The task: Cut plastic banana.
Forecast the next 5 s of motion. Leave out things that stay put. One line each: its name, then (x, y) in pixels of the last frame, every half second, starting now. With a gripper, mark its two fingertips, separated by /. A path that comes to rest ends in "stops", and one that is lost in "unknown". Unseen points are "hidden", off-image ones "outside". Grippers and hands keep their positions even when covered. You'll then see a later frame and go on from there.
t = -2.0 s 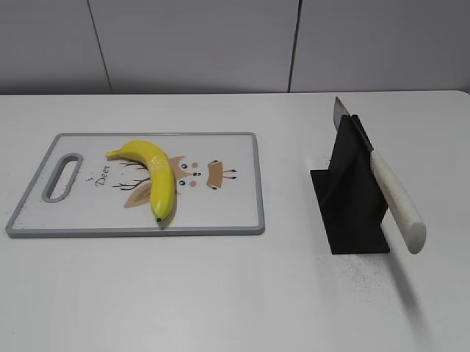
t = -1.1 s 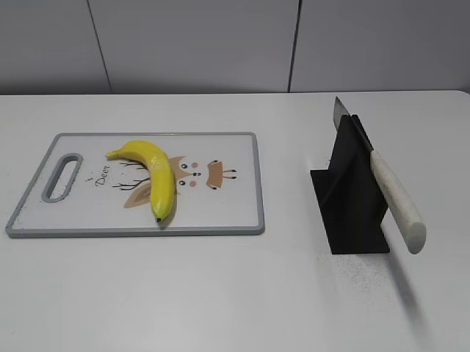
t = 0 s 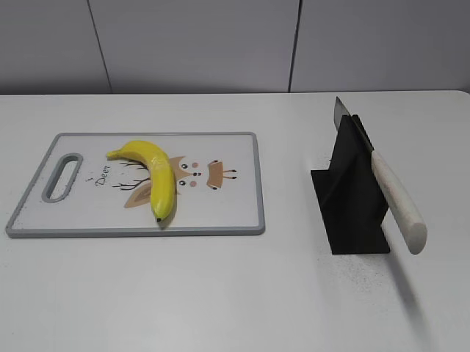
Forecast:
kitchen knife with white handle: (379, 172) (379, 172) (379, 172) (379, 172) (395, 154) (415, 99) (375, 24) (286, 13) (220, 51) (198, 80) (187, 89)
robot's left gripper: outside outside outside outside outside outside outside outside outside/(22, 25) (105, 48)/(102, 81) (114, 77)/(110, 101)
robot's right gripper: outside outside (401, 181)/(446, 178) (379, 234)/(412, 232) (397, 222)/(412, 222) (436, 174)/(453, 174) (412, 81)/(424, 76) (334, 51)/(340, 43) (281, 90)/(281, 82) (258, 109)/(257, 102) (251, 108)/(250, 100)

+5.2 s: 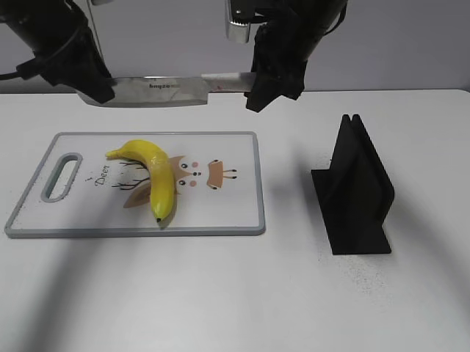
kitchen knife with white handle: (185, 89) (180, 96) (178, 114) (183, 136) (186, 146) (180, 117) (192, 101) (226, 58) (260, 15) (322, 88) (372, 135)
robot's left gripper: (115, 86)/(112, 101) (107, 101)/(107, 102) (106, 120)/(106, 122) (125, 179)/(126, 182) (122, 164)/(122, 166) (107, 125)/(107, 129) (102, 68)/(124, 97) outside outside outside outside
robot's right gripper: (250, 108)/(249, 100) (245, 109)/(245, 102) (247, 121)/(246, 113) (253, 185)/(253, 177) (249, 164)/(250, 156) (241, 130)/(242, 121) (241, 123)/(243, 116) (244, 69)/(249, 63) (280, 42)/(291, 39) (345, 121)/(358, 118) (389, 189)/(404, 187)

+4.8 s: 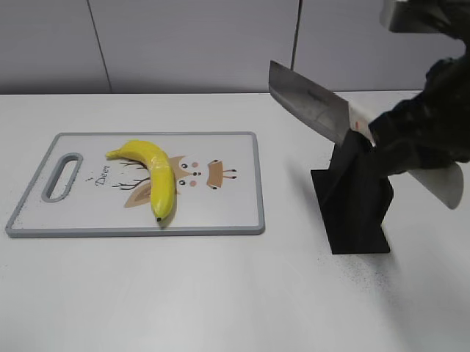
kitchen knife with white handle: (360, 132) (389, 140) (416, 144) (422, 130) (394, 160) (387, 174) (383, 180) stops
robot's right gripper: (375, 168)/(389, 166) (398, 199)/(413, 199) (428, 196)/(444, 198) (427, 174)/(443, 176) (397, 198)/(411, 199) (389, 211)/(404, 213) (369, 175)/(424, 172) (452, 191)/outside outside stops

